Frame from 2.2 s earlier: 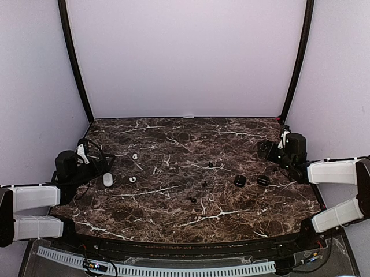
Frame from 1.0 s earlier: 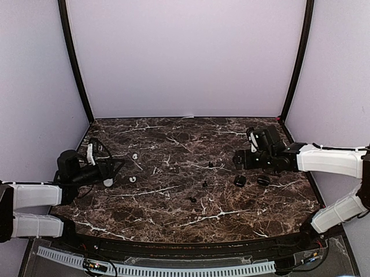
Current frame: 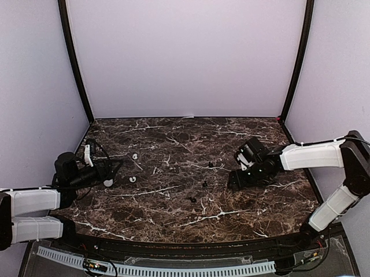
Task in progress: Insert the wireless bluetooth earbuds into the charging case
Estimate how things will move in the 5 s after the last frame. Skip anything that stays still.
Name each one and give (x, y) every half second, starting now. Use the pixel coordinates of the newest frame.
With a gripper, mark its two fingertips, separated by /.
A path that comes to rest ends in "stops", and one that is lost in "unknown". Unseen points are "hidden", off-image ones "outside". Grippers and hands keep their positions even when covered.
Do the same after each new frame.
black charging case: (236, 181) (235, 181) (235, 181) (235, 181) (229, 167) (213, 141) (202, 135) (202, 135) (197, 146) (189, 155) (186, 157)
robot's left gripper: (111, 162)/(122, 162) (111, 162)/(122, 162) (111, 162)/(122, 162) (112, 162)/(122, 162) (113, 163)/(123, 163) (140, 157)/(148, 159) (168, 151)/(184, 169) (174, 139)/(180, 152) (189, 162)/(181, 153) (190, 158)/(180, 146) (189, 157)/(184, 150)
robot's right gripper: (228, 186)/(245, 183) (224, 174)/(241, 172) (231, 183)/(247, 180) (228, 181)/(242, 178) (225, 171)/(237, 168) (208, 141)/(215, 136) (196, 137)/(201, 135) (199, 139)/(201, 131) (196, 158)/(195, 141) (187, 168)/(185, 150) (184, 168)/(183, 149)

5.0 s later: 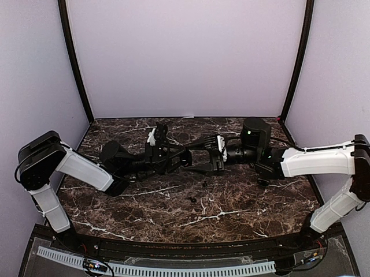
black charging case: (186, 158) (184, 159) (179, 155) (178, 155) (177, 156) (177, 154) (185, 151) (193, 154) (187, 153) (182, 151) (180, 151)
robot's left gripper: (189, 157)/(184, 150) (186, 156)/(182, 149) (178, 153)/(175, 146) (177, 154)/(175, 146) (176, 155)/(174, 147) (175, 155)/(173, 147) (173, 160)/(169, 146) (170, 148)/(167, 149) (173, 145)/(171, 154) (178, 155)/(176, 161) (178, 155)/(177, 161)
robot's right gripper: (184, 168)/(183, 149) (188, 177)/(190, 145) (204, 154)/(219, 132) (188, 171)/(200, 156) (175, 164)/(186, 151) (174, 160)/(179, 154) (186, 155)/(189, 152) (197, 158)/(198, 155) (192, 158)/(192, 155) (185, 156)/(185, 153) (183, 157)/(183, 154)

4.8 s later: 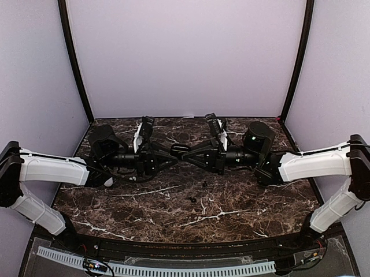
black charging case: (180, 151) (180, 152) (180, 156) (178, 161) (179, 167) (177, 175) (180, 185) (181, 189) stops
robot's left gripper: (178, 155)/(177, 161) (178, 155)/(177, 159) (177, 159)/(176, 165) (176, 165)/(175, 170) (176, 171)/(175, 177) (174, 175)/(173, 181) (177, 184)/(176, 190) (178, 188)/(177, 194) stops
robot's right gripper: (184, 156)/(183, 154) (183, 157)/(183, 154) (183, 162)/(184, 155) (182, 162)/(183, 157) (184, 155)/(186, 151) (200, 151)/(204, 145) (187, 183)/(187, 172) (182, 190)/(182, 180) (185, 184)/(185, 178) (187, 184)/(187, 175) (189, 187)/(189, 174)

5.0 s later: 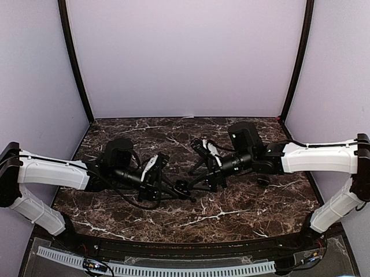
black charging case: (182, 189) (182, 189) (181, 191) (170, 188) (166, 187) stops
robot's left gripper: (178, 191)/(177, 197) (178, 191)/(177, 197) (176, 194)/(175, 200) (165, 191)/(165, 196) (162, 189)/(161, 194) stops
robot's right gripper: (189, 187)/(189, 174) (189, 188)/(190, 174) (205, 176)/(208, 166) (205, 189)/(210, 181) (197, 205)/(199, 196) (195, 206)/(196, 199) (193, 207)/(194, 198) (191, 206)/(192, 198) (191, 204)/(192, 200) (194, 199)/(194, 196) (196, 202)/(197, 196)

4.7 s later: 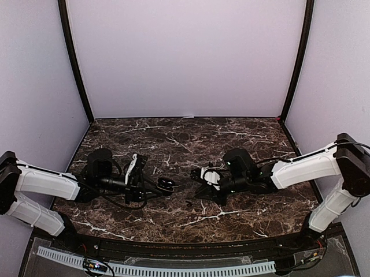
black charging case: (165, 186) (163, 184) (162, 184) (161, 185) (160, 187) (158, 191) (157, 199) (156, 204) (156, 207) stops
robot's left gripper: (162, 188)/(161, 194) (160, 187)/(160, 193) (157, 186)/(158, 191) (157, 187)/(157, 192) (156, 187)/(156, 193) (154, 193)/(153, 200) (153, 199)/(152, 206) (153, 203)/(151, 210) (153, 208)/(151, 216) stops
robot's right gripper: (196, 197)/(196, 194) (194, 205)/(197, 198) (189, 209)/(195, 201) (190, 208)/(196, 201) (187, 207)/(193, 200) (187, 207)/(192, 201) (191, 211)/(196, 204) (193, 214)/(198, 206) (193, 214)/(197, 206) (190, 213)/(195, 205) (184, 209)/(188, 202)

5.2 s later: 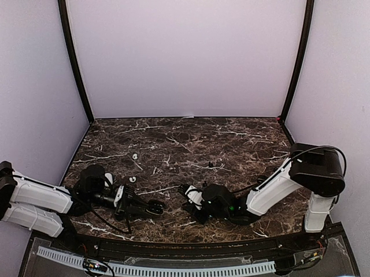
black earbud: (189, 203) (189, 203) (189, 203) (189, 203) (189, 204) hidden (193, 197) (188, 202) (182, 207) (177, 210) hidden
robot's right gripper: (184, 208)/(188, 202) (186, 208)/(189, 202) (186, 208)/(189, 203) (186, 207)/(188, 202) (186, 206)/(188, 203) (189, 199)/(190, 195) (197, 199)/(197, 194) (195, 202)/(194, 198) (186, 208)/(185, 205) (183, 213)/(182, 210) (176, 205)/(175, 201)

